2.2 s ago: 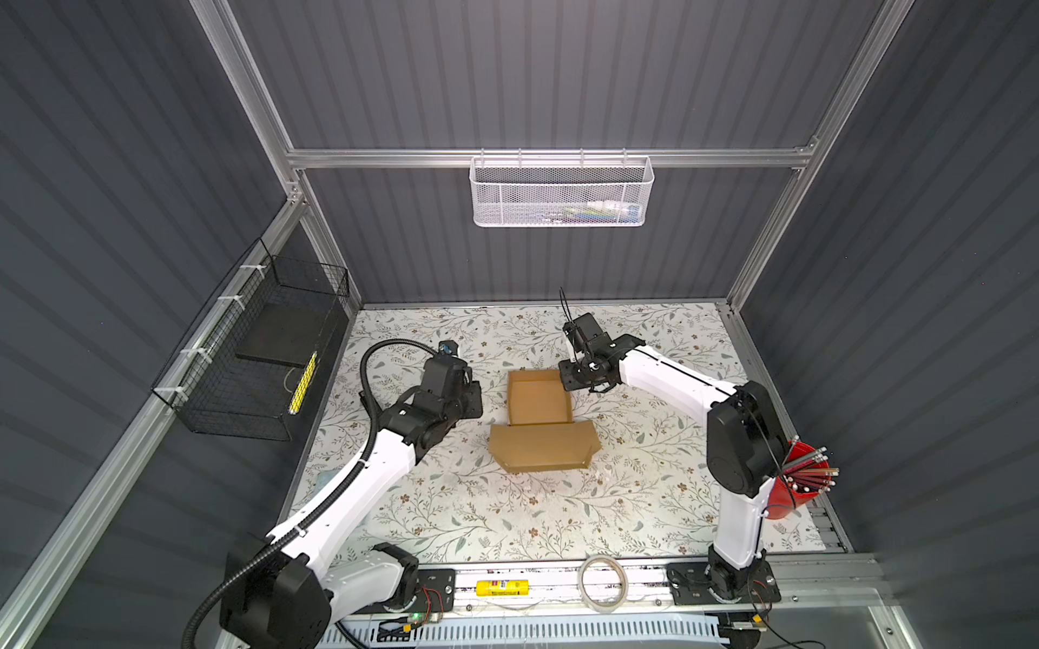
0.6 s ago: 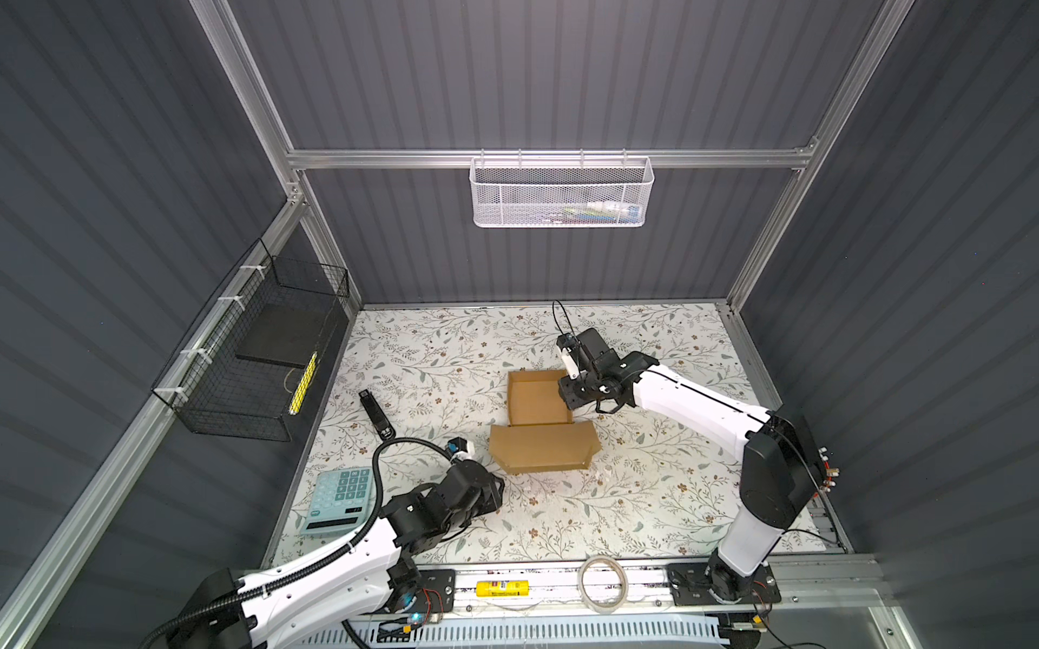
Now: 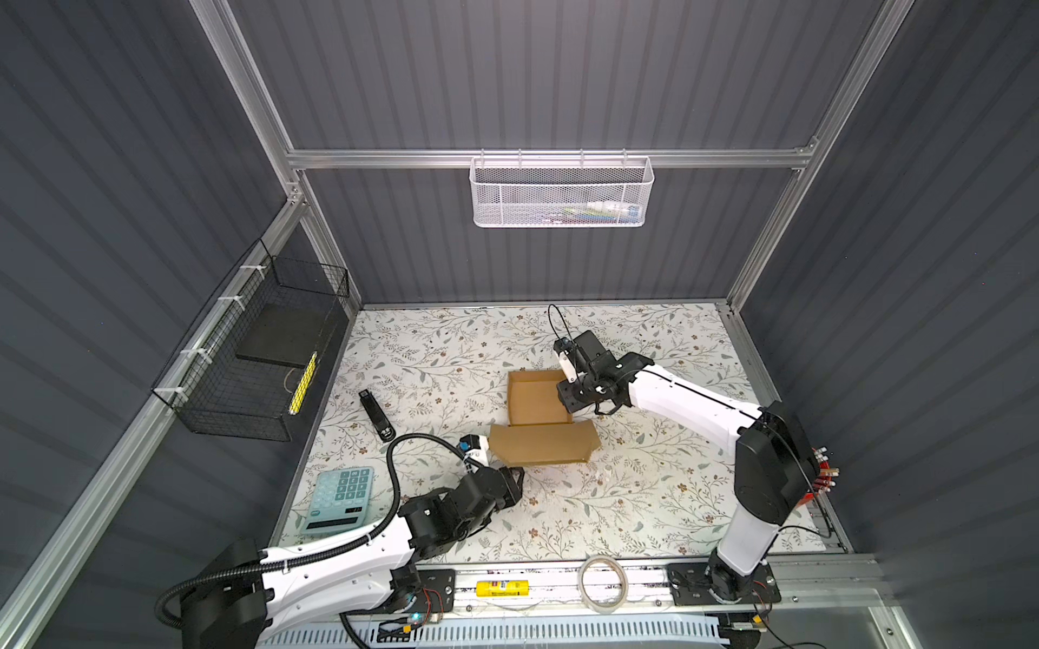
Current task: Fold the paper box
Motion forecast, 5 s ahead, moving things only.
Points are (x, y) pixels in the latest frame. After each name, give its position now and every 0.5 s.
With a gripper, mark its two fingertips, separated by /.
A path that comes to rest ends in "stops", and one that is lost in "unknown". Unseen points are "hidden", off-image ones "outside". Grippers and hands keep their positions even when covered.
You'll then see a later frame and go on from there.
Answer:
brown cardboard box: (542, 420) (541, 417) (539, 409) (539, 405) (537, 401) (539, 397) (545, 396) stops
robot's left gripper: (506, 476)/(522, 470) (496, 469)/(515, 461) (486, 455)/(506, 446) (487, 436)/(507, 426) (488, 415)/(507, 405) (495, 401)/(512, 391) (501, 388)/(516, 379) (509, 370)/(523, 361) (511, 367)/(525, 358) (499, 376)/(515, 368) (476, 388)/(495, 380)
robot's right gripper: (559, 399)/(574, 392) (563, 418)/(577, 411) (558, 420)/(571, 413) (552, 424)/(564, 417) (544, 421)/(556, 415) (536, 418)/(548, 412) (528, 414)/(539, 410) (520, 411)/(531, 408) (533, 413)/(545, 411) (561, 409)/(574, 407) (579, 411)/(593, 409)

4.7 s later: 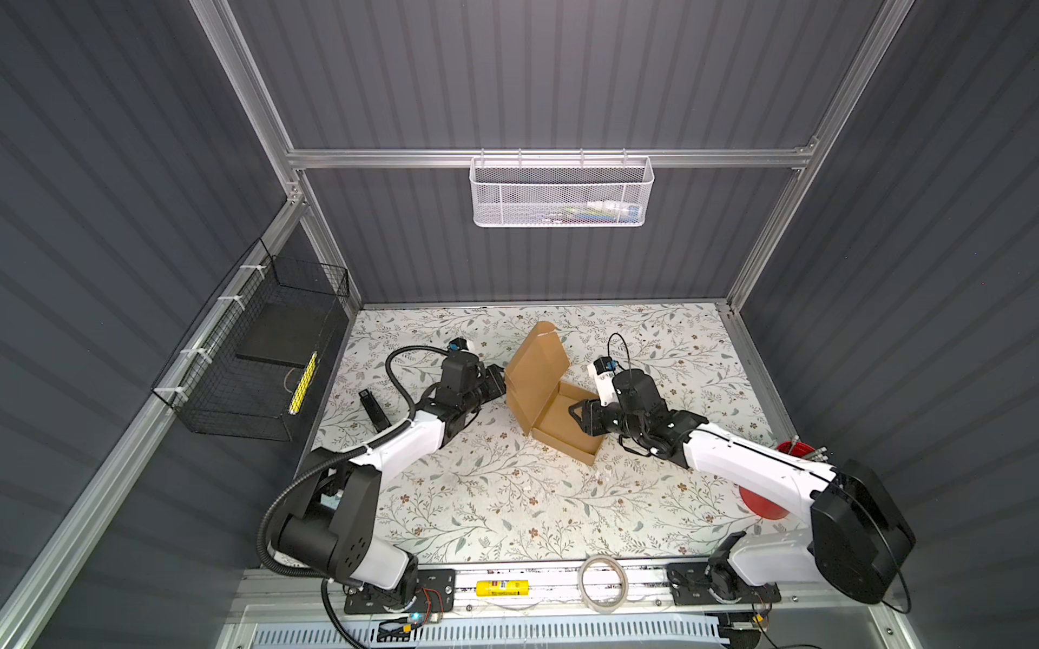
robot's left gripper: (488, 380)/(506, 372) (468, 400)/(488, 392) (467, 420)/(486, 412) (477, 421)/(494, 414) (487, 419)/(500, 413) (496, 410)/(502, 408) (501, 400)/(502, 400) (503, 395)/(503, 395) (503, 391)/(504, 391) stops
robot's right gripper: (570, 410)/(583, 407) (580, 410)/(594, 408) (581, 413)/(594, 411) (579, 417)/(592, 415) (576, 422)/(590, 419) (575, 423)/(588, 420) (573, 421)/(587, 419) (577, 415)/(592, 412) (583, 405)/(599, 401) (591, 382)/(607, 377) (583, 367)/(600, 361)

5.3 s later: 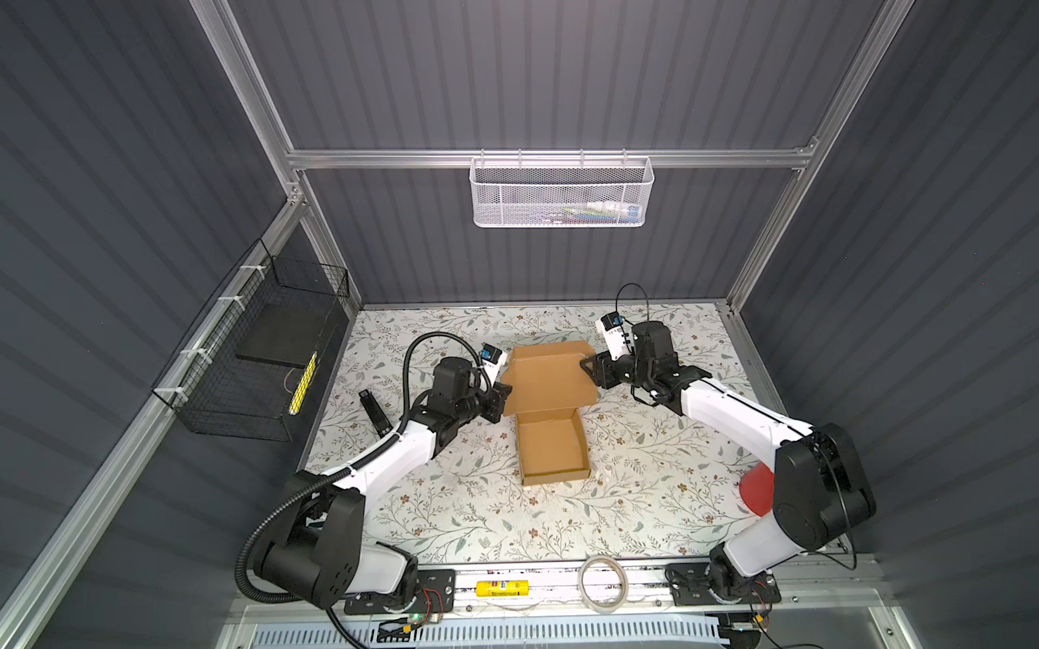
robot's left gripper: (510, 388)/(511, 389) (511, 386)/(511, 386) (511, 386)/(511, 386) (512, 387)/(512, 387) (509, 385)/(515, 388) (509, 376)/(517, 379) (511, 371)/(516, 373) (513, 371)/(513, 371) stops

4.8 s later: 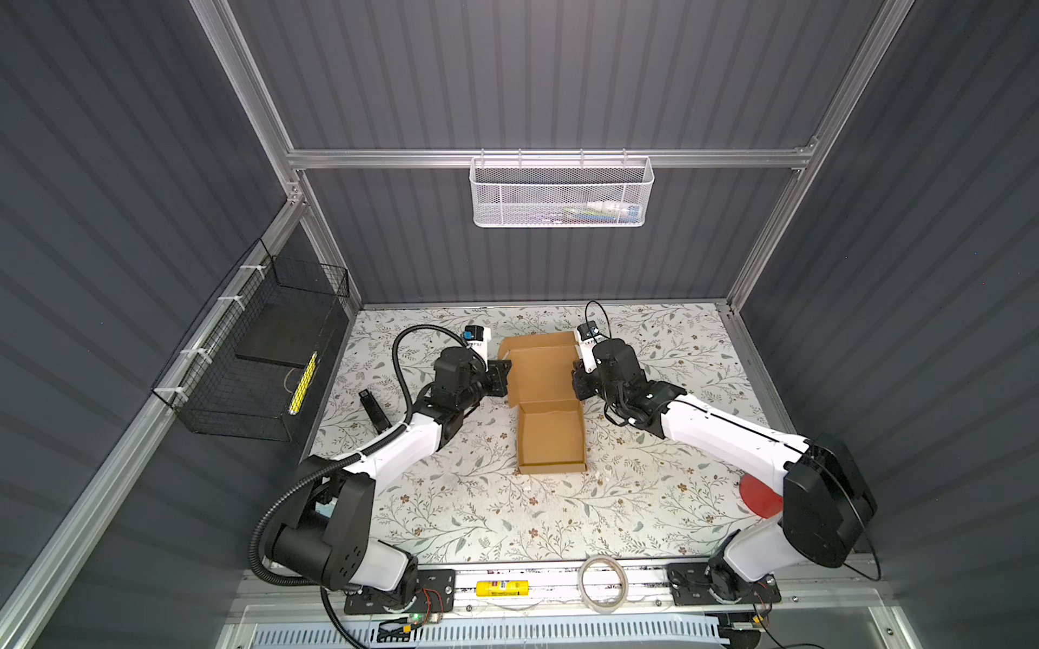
brown cardboard box: (545, 399) (545, 405) (546, 408) (546, 413) (543, 418) (541, 422) stops
robot's left gripper: (511, 363)/(511, 363) (514, 365)/(518, 365) (515, 367)/(516, 367) (515, 373)/(515, 373) (512, 378)/(513, 378) (510, 384)/(510, 384) (508, 390)/(509, 390) (509, 392)/(509, 392) (510, 394)/(510, 394) (512, 399)/(517, 398) (511, 402)/(512, 402)
robot's right gripper: (573, 364)/(577, 363) (576, 372)/(580, 371) (578, 372)/(581, 371) (576, 377)/(580, 376) (574, 386)/(578, 384) (572, 391)/(576, 390) (569, 397)/(573, 396) stops

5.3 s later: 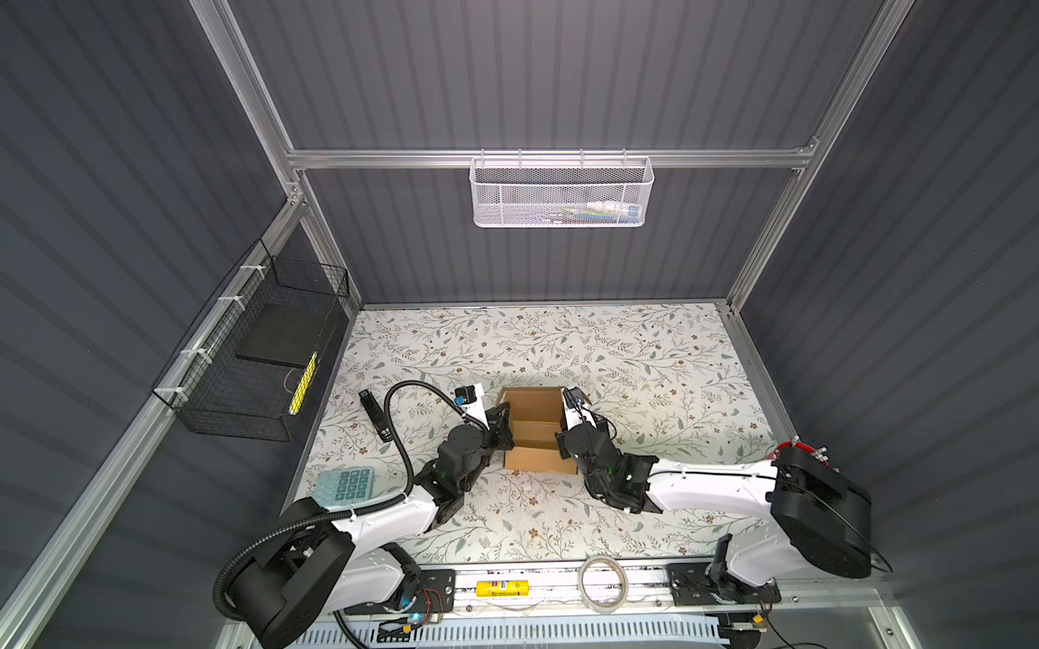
brown cardboard box: (537, 428) (538, 430) (539, 432) (539, 433) (539, 435) (539, 435) (539, 436) (536, 445) stops
robot's left gripper: (509, 405)/(509, 405) (510, 408)/(510, 408) (510, 408)/(510, 408) (508, 410)/(509, 410) (508, 410)/(508, 410) (508, 410)/(508, 410) (508, 411)/(508, 411) (507, 414)/(507, 414) (495, 434)/(501, 434) (487, 442)/(496, 441) (476, 453)/(487, 451)
robot's right gripper: (562, 410)/(572, 406) (563, 416)/(581, 409) (572, 428)/(596, 415) (567, 419)/(591, 396) (544, 407)/(559, 379) (534, 417)/(544, 393) (533, 418)/(541, 400) (533, 432)/(540, 415) (528, 453)/(533, 438) (527, 464)/(533, 448) (526, 471)/(534, 451)

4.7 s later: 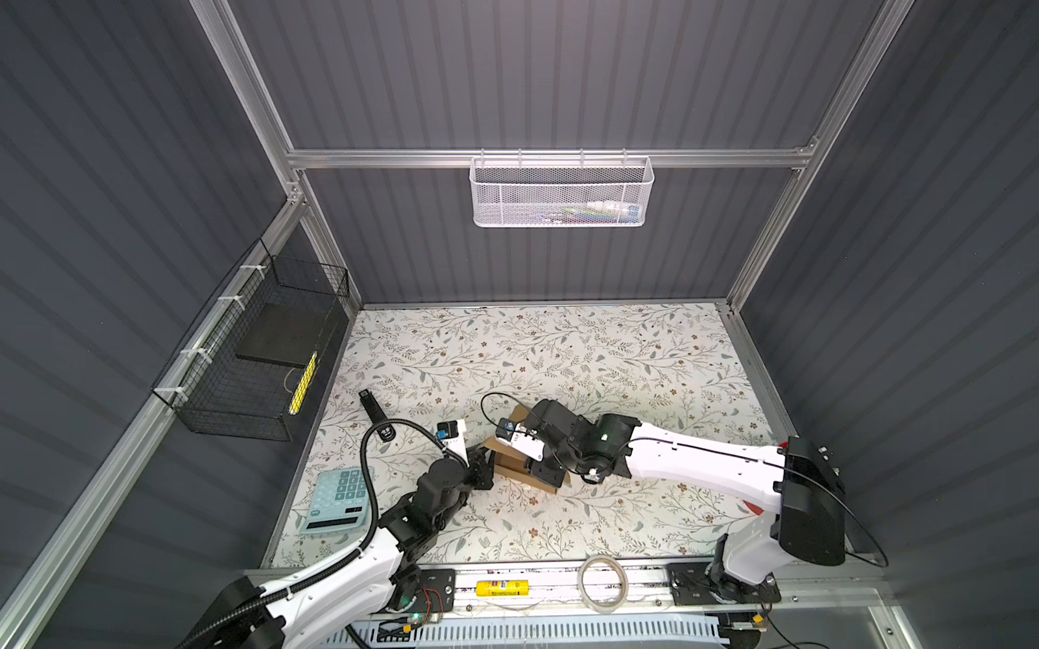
robot's left gripper: (483, 445)/(494, 444) (471, 458)/(482, 456) (464, 459)/(476, 456) (462, 455)/(475, 452) (463, 440)/(479, 438) (468, 431)/(484, 430) (479, 426)/(497, 428) (489, 425)/(507, 427) (483, 426)/(497, 426) (492, 428)/(504, 429) (492, 432)/(502, 433)
robot's right gripper: (526, 466)/(533, 449) (525, 473)/(533, 452) (525, 484)/(534, 460) (527, 474)/(538, 449) (547, 462)/(562, 443) (556, 455)/(572, 439) (555, 458)/(572, 443) stops

